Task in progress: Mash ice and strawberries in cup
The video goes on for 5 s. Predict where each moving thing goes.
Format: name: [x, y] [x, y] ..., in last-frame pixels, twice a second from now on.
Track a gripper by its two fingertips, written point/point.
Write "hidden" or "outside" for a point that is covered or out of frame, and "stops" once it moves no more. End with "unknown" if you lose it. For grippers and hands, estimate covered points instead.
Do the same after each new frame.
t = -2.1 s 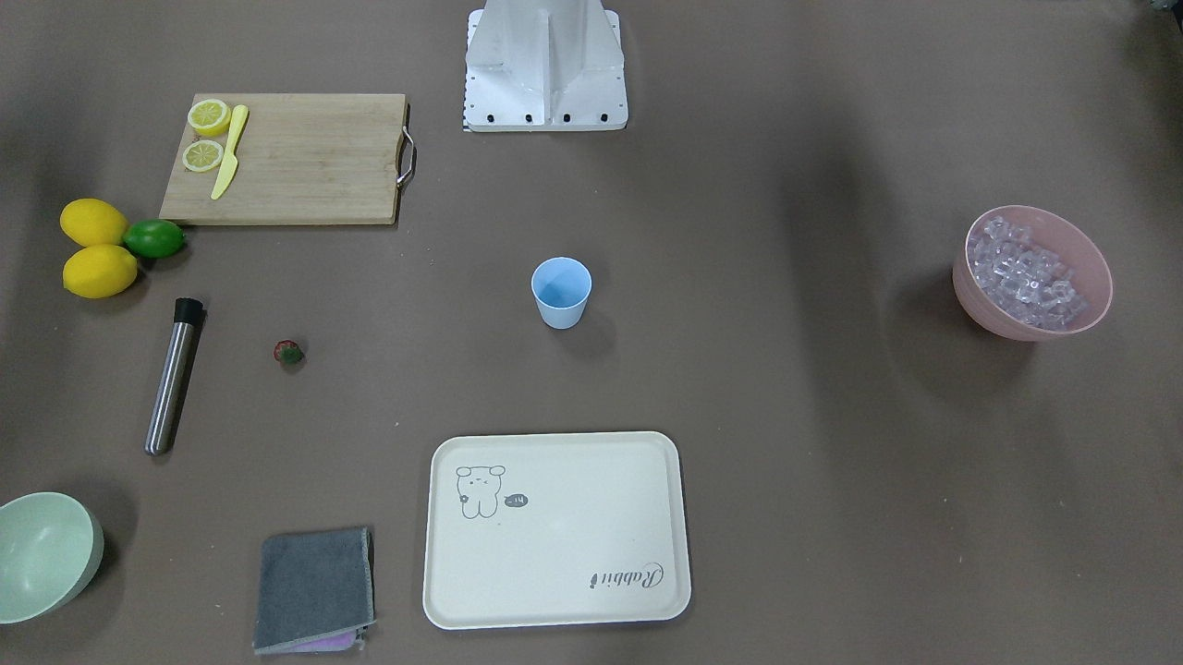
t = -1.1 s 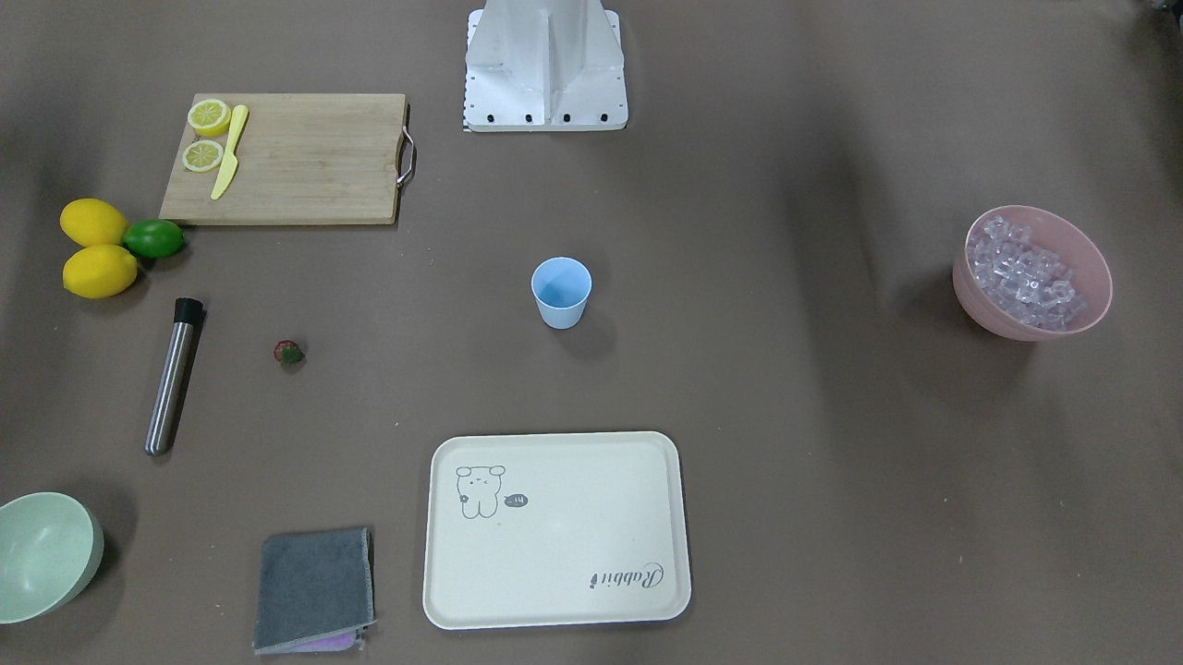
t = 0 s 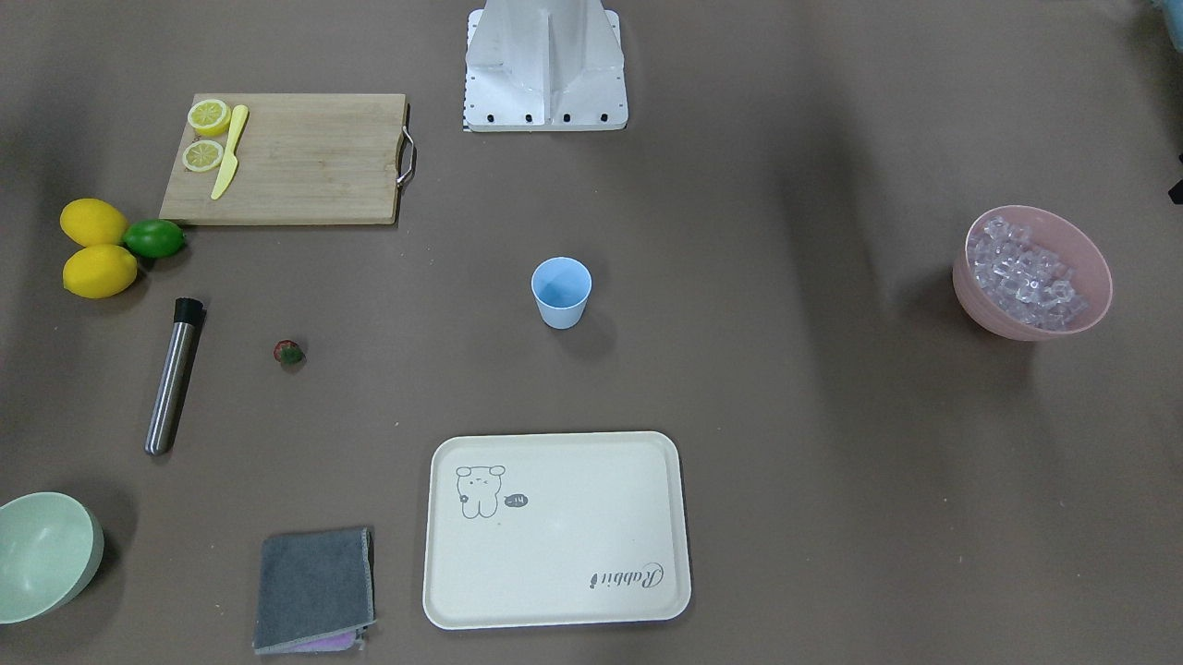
robot's left gripper: outside/[1175, 200] [1161, 207]/[1101, 207] [1098, 215]/[1043, 224] [1068, 213]/[1019, 226] [1040, 211]/[994, 223] [1031, 216]/[992, 227] [1030, 222]/[989, 229] [1025, 230]/[987, 236] stops

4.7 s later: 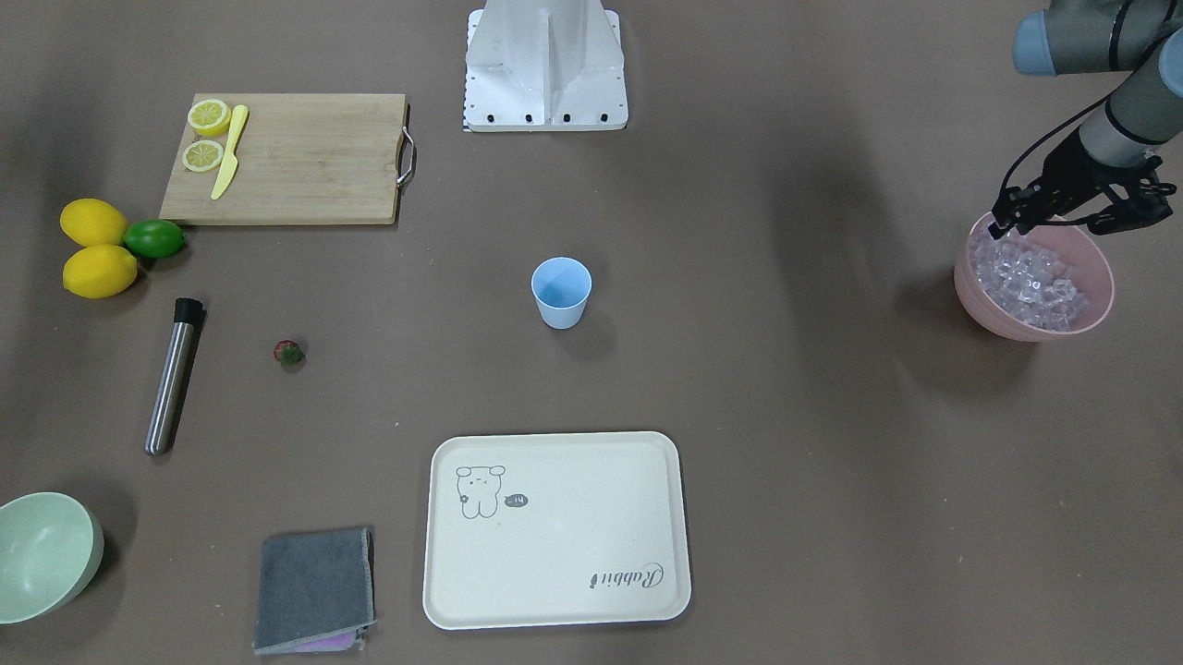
clear ice cube: [1000, 235] [997, 237] [994, 239] [983, 247] [972, 255] [952, 262] [791, 261] [647, 262] [619, 274] [591, 285] [565, 296]
robot's left gripper: [1018, 230]/[993, 235] [1015, 233]/[990, 237] [1007, 234]/[986, 238] [999, 235]/[986, 237] [994, 253]/[980, 254] [965, 265]/[950, 265] [793, 267]/[777, 268] [646, 265]/[629, 267] [598, 270]/[582, 271] [582, 273]/[566, 274] [583, 285]/[555, 286]

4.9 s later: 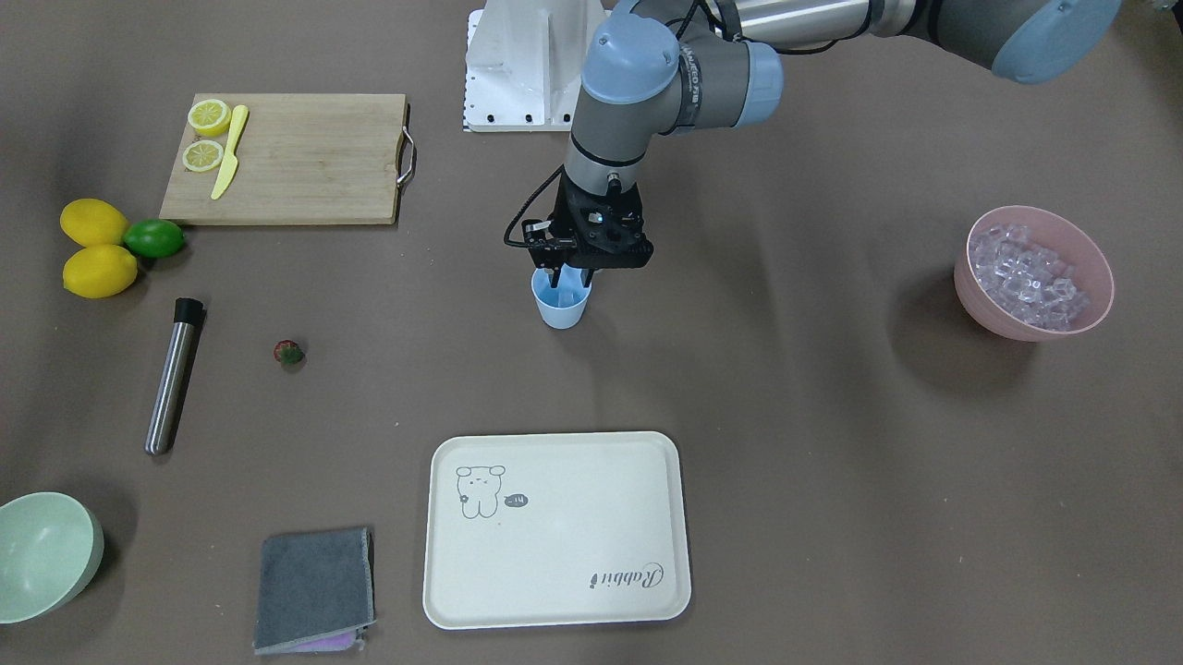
robot's left gripper: [580, 285]/[558, 285] [629, 282]/[562, 282] [800, 282]/[732, 272] [1009, 262]/[937, 240] [1094, 257]/[1030, 230] [1095, 260]/[1042, 237] [1087, 271]/[1042, 250] [1087, 269]/[1042, 248] [1086, 268]/[1042, 247] [1074, 267]/[1033, 246] [1066, 267]/[1033, 250]

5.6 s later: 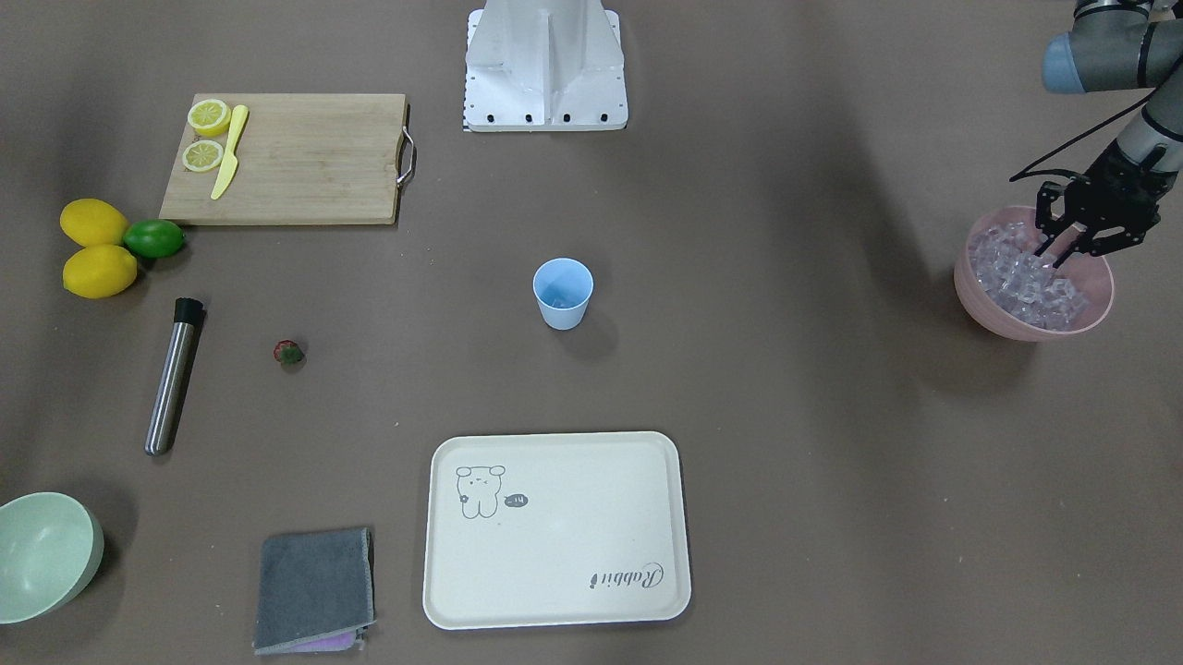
clear ice cube: [1044, 260] [1031, 260] [1015, 260] [921, 270] [762, 273] [616, 255] [589, 261] [569, 273] [560, 296] stops
robot's left gripper: [1053, 263]/[1038, 255] [1054, 253]/[1040, 244] [1042, 259]/[1026, 250] [938, 276]/[922, 268] [768, 282]/[751, 276] [622, 258]/[605, 254] [580, 265]/[562, 262] [587, 268]/[553, 261] [620, 266]/[551, 252] [807, 282]/[736, 263] [975, 252]/[909, 234]

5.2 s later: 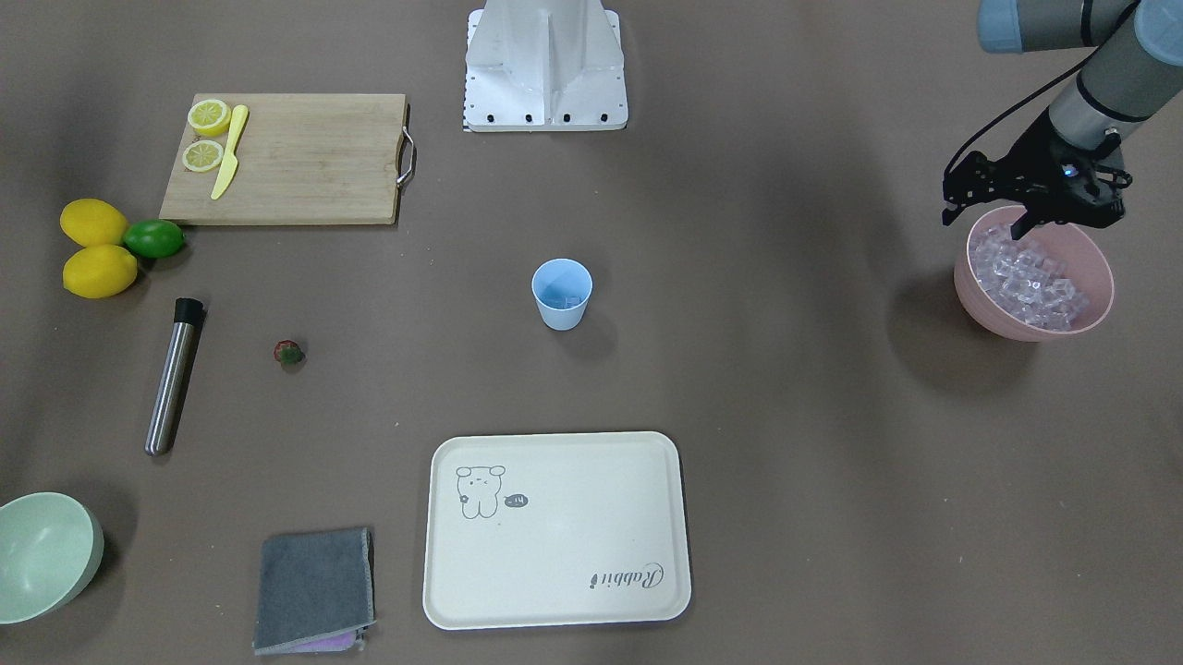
clear ice cube: [1015, 231] [1015, 231] [1015, 231] [1015, 231] [1015, 231] [1015, 232] [1016, 233] [1017, 235] [1021, 235] [1016, 236] [967, 260]
robot's left gripper: [1010, 236]/[946, 222] [1061, 218]/[999, 214] [1068, 235]/[1010, 229] [1060, 233]/[1005, 227] [1046, 233]/[993, 225] [1043, 234]/[993, 226] [1035, 235]/[999, 229] [1032, 236]/[1002, 231] [1029, 235]/[1010, 232] [1032, 233]/[1013, 228] [984, 263]/[963, 259]

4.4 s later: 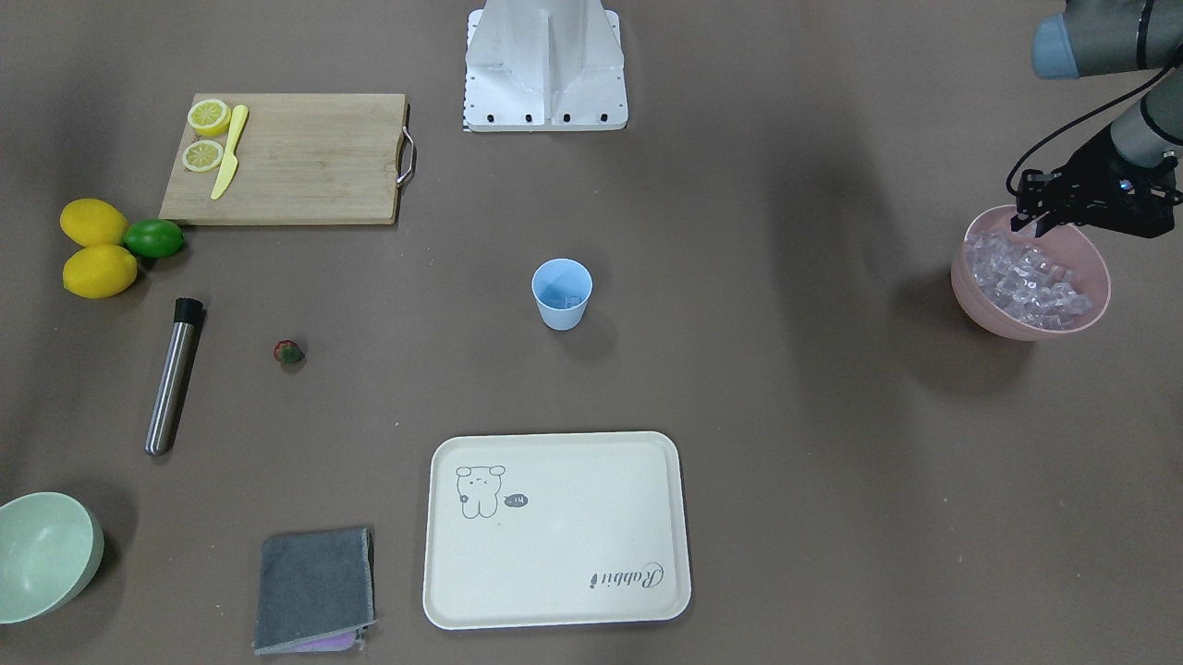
clear ice cube: [1026, 231] [977, 255] [862, 267] [708, 271] [575, 277] [563, 289] [556, 297] stops
robot's left gripper: [1033, 232]/[1014, 228] [1003, 257]/[982, 252] [850, 270]/[828, 265] [687, 286]/[665, 284] [601, 284]/[579, 282] [578, 275]/[555, 273] [589, 276]/[531, 273] [694, 282]/[624, 274] [793, 279]/[723, 267] [804, 277]/[733, 266] [804, 277]/[734, 266]
robot's right gripper: outside outside outside outside outside outside outside [22, 252]/outside [204, 294]/[121, 310] [287, 321]/[218, 340] [309, 333]/[250, 351]

